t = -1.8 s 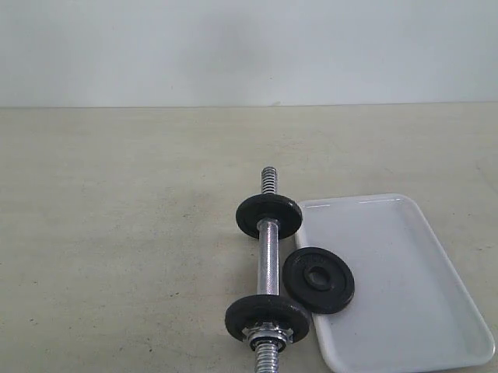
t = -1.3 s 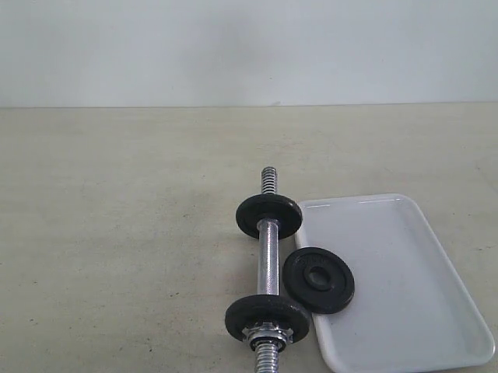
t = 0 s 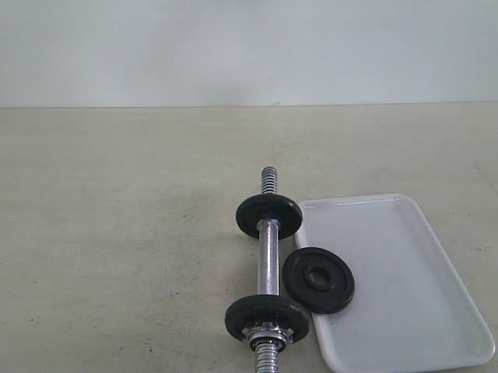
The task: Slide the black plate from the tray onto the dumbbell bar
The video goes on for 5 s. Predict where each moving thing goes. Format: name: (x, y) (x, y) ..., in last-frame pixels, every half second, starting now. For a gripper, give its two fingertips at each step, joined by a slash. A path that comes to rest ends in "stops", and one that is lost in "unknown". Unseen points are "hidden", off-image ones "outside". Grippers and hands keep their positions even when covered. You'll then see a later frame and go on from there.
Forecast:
robot's left gripper: outside outside outside outside outside (49, 207)/(52, 208) (114, 198)/(116, 199) (214, 217)/(217, 219) (250, 242)/(253, 244) (274, 208)/(277, 210) (277, 204)/(280, 205)
robot's right gripper: outside outside outside outside (473, 186)/(473, 186) (440, 200)/(440, 200) (416, 213)/(416, 213) (416, 213)/(416, 213) (427, 200)/(427, 200) (436, 195)/(436, 195) (437, 204)/(437, 204)

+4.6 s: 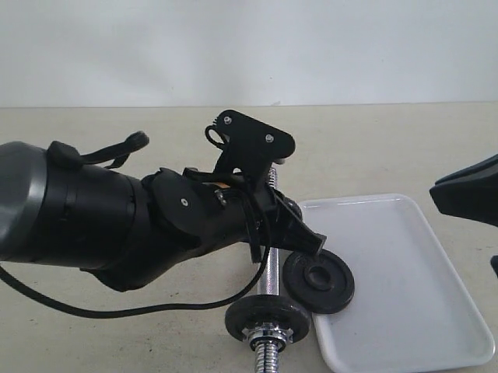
black weight plate: (318, 280) (318, 280) (318, 280) (318, 280) (315, 279) (304, 280) (297, 281) stops
chrome dumbbell bar with two plates: (268, 265) (268, 265) (268, 265) (268, 265) (269, 266) (265, 267) (261, 267) (251, 260) (231, 246) (209, 231) (187, 216)
robot's left gripper: (277, 203)/(281, 205) (272, 207)/(275, 208) (248, 219)/(273, 227) (244, 253)/(294, 263) (260, 256)/(296, 263) (269, 257)/(286, 261) (269, 257)/(286, 261) (256, 246)/(273, 250) (262, 213)/(280, 218) (260, 176)/(278, 184) (198, 196)/(214, 207)
robot's right gripper: (436, 196)/(436, 196) (437, 204)/(437, 204) (437, 203)/(437, 203) (436, 206)/(436, 206) (436, 206)/(436, 206) (436, 206)/(436, 206) (436, 206)/(436, 206) (436, 206)/(436, 206) (436, 206)/(436, 206) (442, 211)/(442, 211) (441, 189)/(441, 189)

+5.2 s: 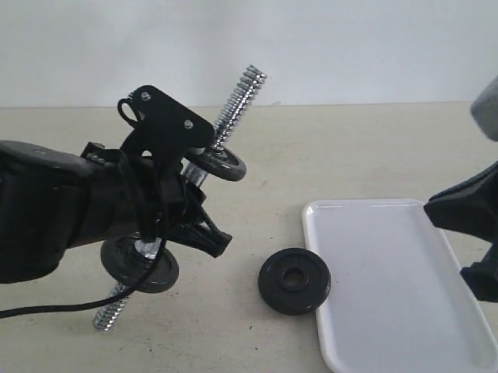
chrome dumbbell bar with two plates: (178, 210) (134, 232) (124, 231) (122, 224) (121, 220) stops
robot's left gripper: (183, 183)/(200, 194) (137, 203)/(155, 216) (131, 201)/(149, 214) (126, 190)/(145, 203) stops
robot's right gripper: (431, 209)/(431, 209) (394, 243)/(394, 243) (301, 271)/(301, 271) (260, 291)/(298, 237) (253, 291)/(300, 227) (254, 296)/(306, 233) (260, 290)/(317, 233) (254, 291)/(312, 239) (268, 305)/(319, 249) (268, 304)/(318, 249) (258, 291)/(308, 239)

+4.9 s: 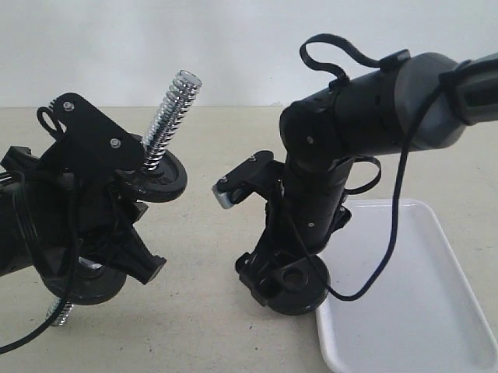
black weight plate: (294, 281) (294, 281) (294, 281) (294, 281) (294, 281) (294, 281) (294, 281) (294, 281) (294, 281) (280, 269) (279, 269)
white rectangular tray: (398, 284) (398, 284) (398, 284) (398, 284) (398, 284) (398, 284) (398, 284) (398, 284) (398, 284) (387, 280) (384, 279)
robot's right gripper: (261, 296)/(311, 243) (264, 304)/(314, 252) (265, 305)/(315, 253) (266, 303)/(317, 251) (264, 300)/(316, 250) (264, 299)/(320, 253) (266, 295)/(324, 250) (267, 309)/(324, 265) (269, 306)/(321, 267) (256, 292)/(305, 256) (254, 294)/(302, 257)

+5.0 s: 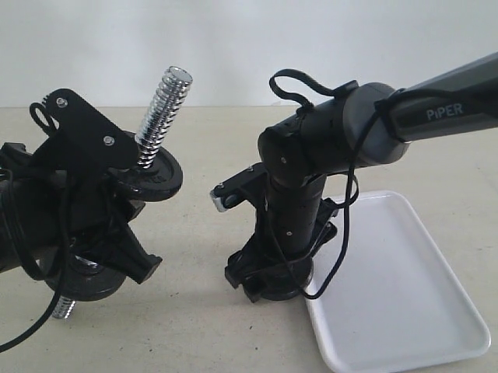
black weight plate: (279, 269) (280, 269) (284, 259) (291, 236) (298, 212) (298, 202) (287, 207) (280, 188) (277, 146) (262, 108) (238, 107)
chrome dumbbell bar with two plates: (118, 217) (110, 214) (106, 213) (105, 213) (104, 213) (99, 217) (92, 224) (90, 225) (90, 225) (90, 225) (97, 245)
robot's left gripper: (120, 184)/(138, 199) (106, 180)/(125, 194) (106, 180)/(125, 194) (106, 180)/(125, 194) (106, 180)/(125, 194) (104, 179)/(123, 193) (93, 191)/(111, 206) (93, 191)/(111, 206) (93, 191)/(111, 206) (93, 191)/(111, 206) (105, 207)/(121, 223)
robot's right gripper: (254, 294)/(302, 257) (255, 294)/(301, 255) (257, 281)/(302, 241) (267, 262)/(312, 219) (280, 234)/(322, 185) (280, 227)/(321, 175) (254, 244)/(292, 194) (258, 215)/(286, 186) (260, 155)/(278, 137) (240, 116)/(257, 97) (213, 122)/(231, 102)

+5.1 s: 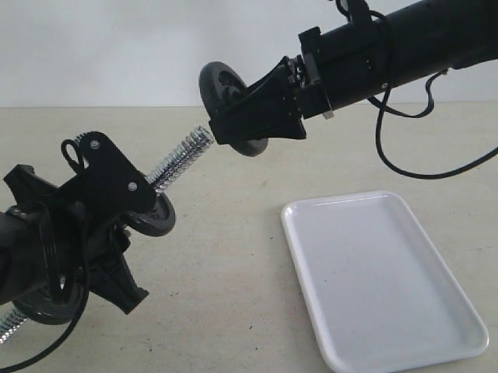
black weight plate: (233, 109) (238, 119) (233, 125) (230, 122) (230, 134) (222, 136) (213, 138) (215, 144) (212, 138) (206, 134) (204, 134)
chrome dumbbell bar with two plates: (99, 249) (100, 251) (102, 253) (106, 255) (106, 255) (105, 256) (104, 256) (106, 257) (107, 250) (123, 234) (130, 227)
robot's left gripper: (107, 214)/(123, 230) (108, 216)/(124, 232) (109, 216)/(125, 232) (118, 219)/(132, 236) (118, 220)/(133, 236) (118, 220)/(133, 236) (118, 220)/(133, 237) (120, 222)/(134, 239) (118, 216)/(134, 231) (130, 198)/(147, 213) (136, 193)/(152, 209)
robot's right gripper: (213, 122)/(231, 102) (219, 133)/(236, 110) (214, 137)/(232, 119) (210, 131)/(229, 117) (210, 141)/(229, 129) (191, 147)/(214, 133) (190, 149)/(214, 134) (194, 156)/(219, 138) (188, 149)/(214, 134) (181, 141)/(206, 130) (180, 139)/(205, 131)

